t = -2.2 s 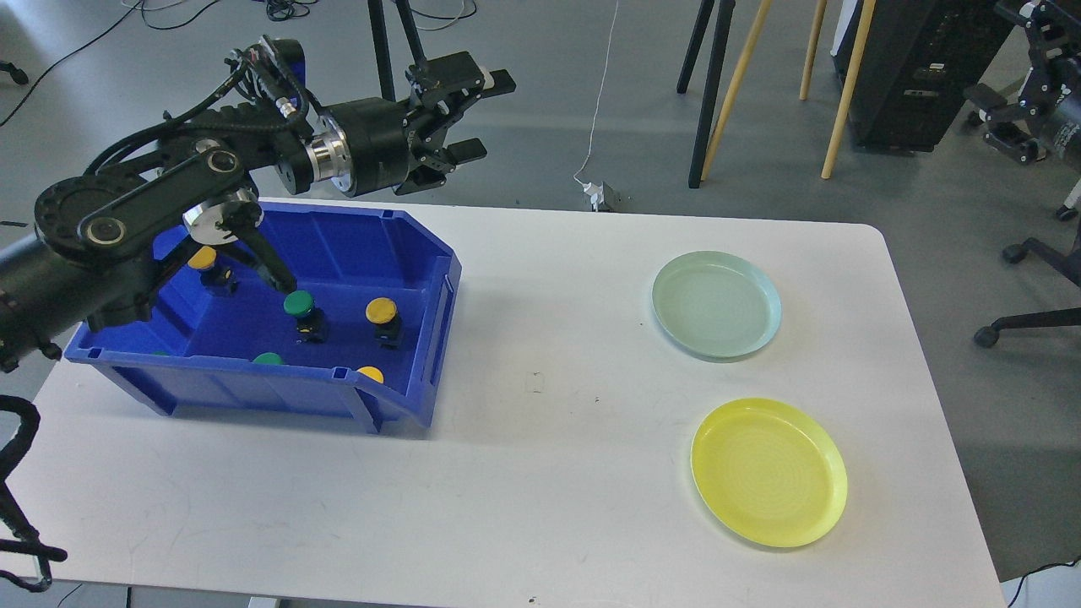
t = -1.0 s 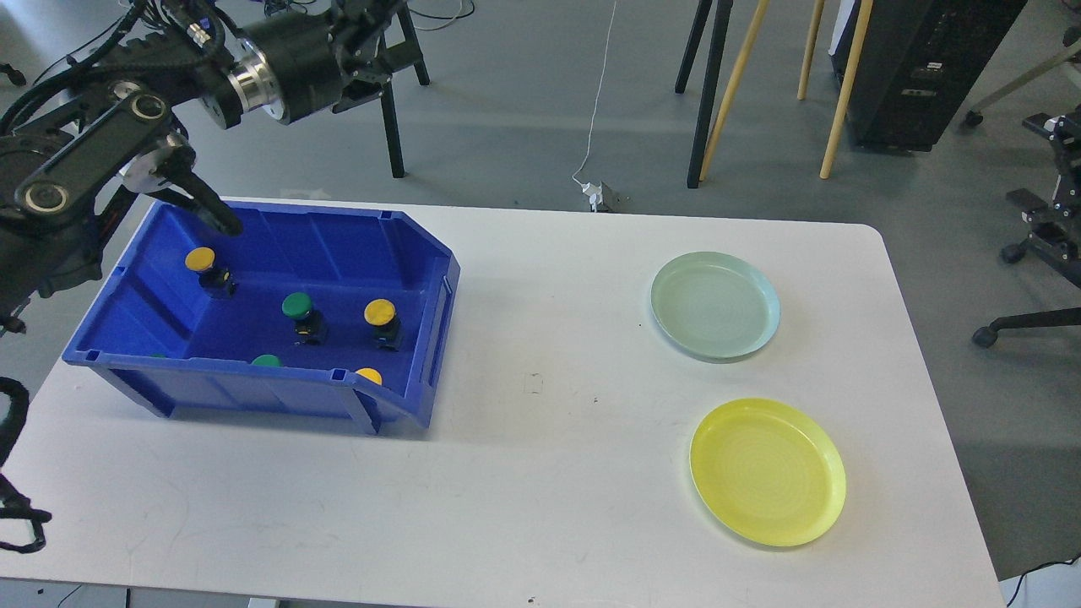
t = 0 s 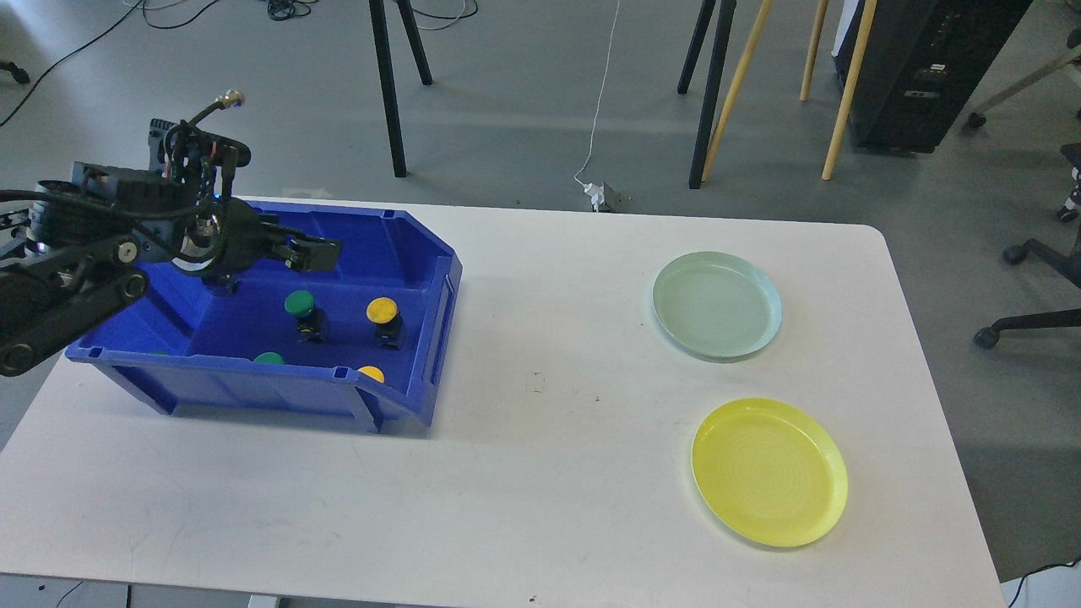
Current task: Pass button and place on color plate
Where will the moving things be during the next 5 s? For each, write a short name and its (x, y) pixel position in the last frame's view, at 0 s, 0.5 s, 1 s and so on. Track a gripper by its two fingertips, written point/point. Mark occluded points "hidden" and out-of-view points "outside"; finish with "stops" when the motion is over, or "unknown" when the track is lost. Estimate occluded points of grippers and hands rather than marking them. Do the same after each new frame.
green push button: (304, 316) (304, 316) (304, 316) (304, 316) (307, 317) (298, 252) (386, 117) (578, 3) hidden hidden hidden
robot's left gripper: (325, 247)/(265, 226) (339, 307)/(283, 283) (318, 309)/(261, 293) (313, 311)/(274, 300) (291, 307)/(275, 303) (269, 265)/(251, 260) (321, 58)/(305, 64) outside outside/(571, 10) outside outside
robot's right gripper: outside/(1073, 143) outside/(1079, 146) outside/(1073, 153) outside/(1073, 153) outside/(1073, 153) outside/(1069, 152) (1059, 45)/(1011, 119) outside/(783, 29) outside/(659, 19) outside/(651, 19) outside

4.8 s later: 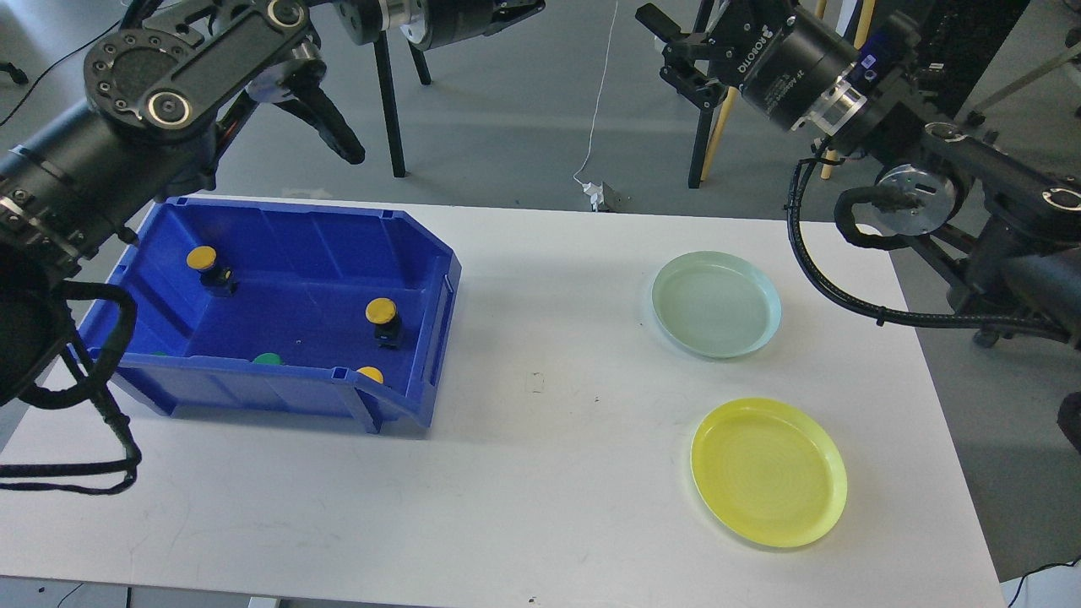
green push button: hidden hidden hidden hidden (736, 241) (715, 282) (710, 272) stops
robot's left gripper: outside outside outside/(561, 7) outside/(475, 4) outside outside (309, 91)/(251, 105) (338, 279)/(280, 258) (399, 330)/(345, 310) (402, 332)/(355, 316) (396, 327)/(367, 318)
robot's right gripper: outside outside outside outside (762, 251)/(762, 258) (740, 258)/(746, 299) (822, 187)/(818, 240) (944, 124)/(933, 184) (962, 121)/(951, 181) stops

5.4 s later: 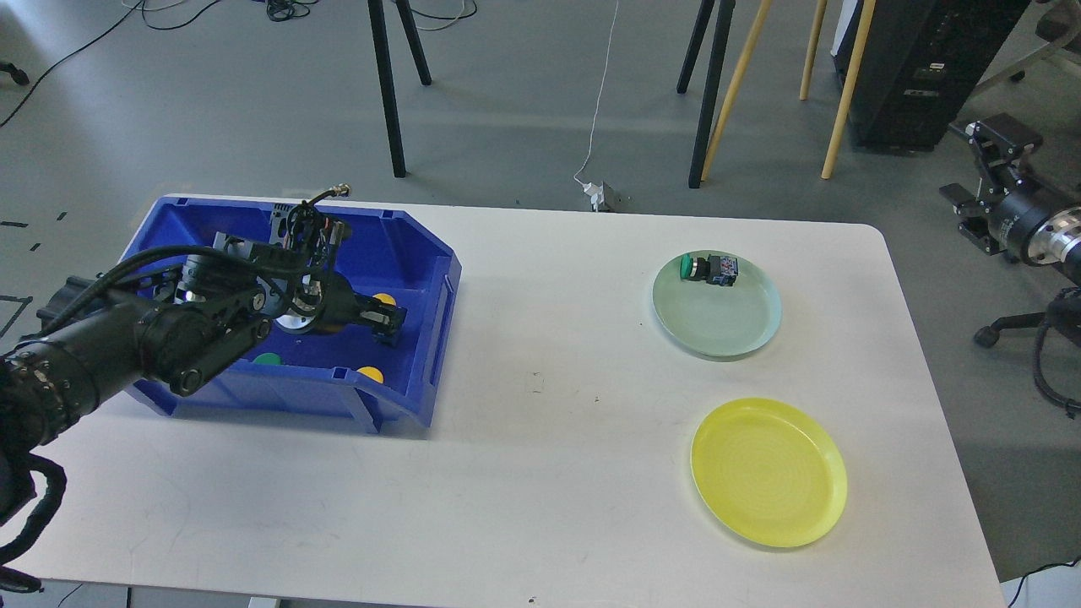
yellow push button: (385, 317) (309, 250) (375, 46) hidden hidden hidden hidden hidden hidden hidden (816, 388)
robot's left gripper: (388, 318)/(372, 313) (304, 263)/(286, 259) outside/(361, 7) outside outside outside outside outside outside outside outside
robot's right gripper: (958, 127)/(948, 186) (928, 121)/(919, 179) (909, 63)/(892, 126) outside/(811, 31) outside outside outside outside outside outside (795, 224)/(794, 233)

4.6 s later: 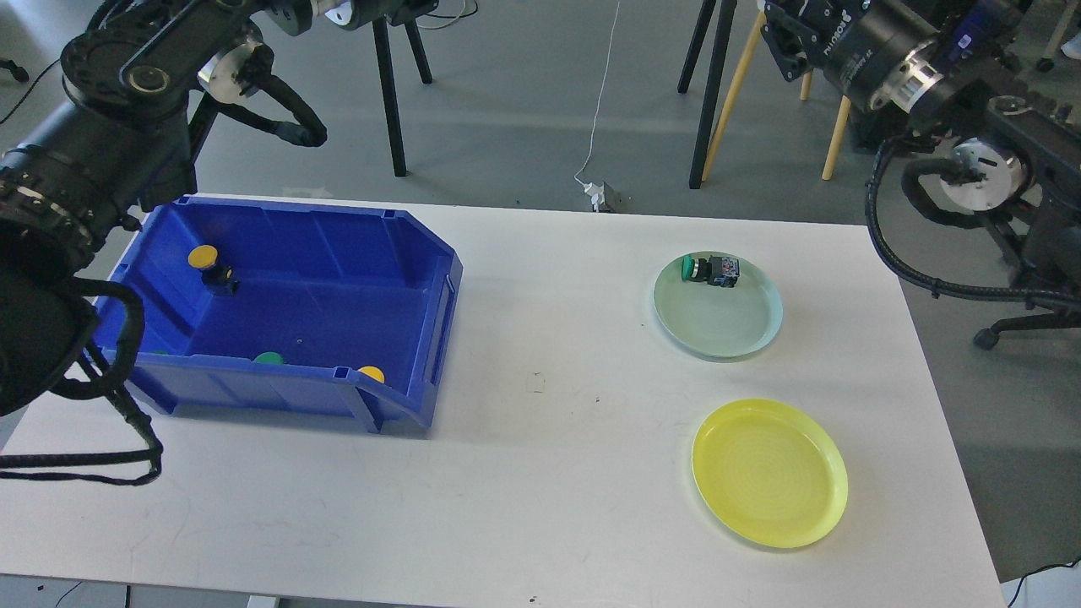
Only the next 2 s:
yellow push button: hidden (816, 388) (803, 423) (772, 425) (743, 427)
robot's right gripper: outside (814, 331)/(815, 340) (789, 416)/(800, 457) (830, 304)/(833, 364) (933, 63)/(902, 136)

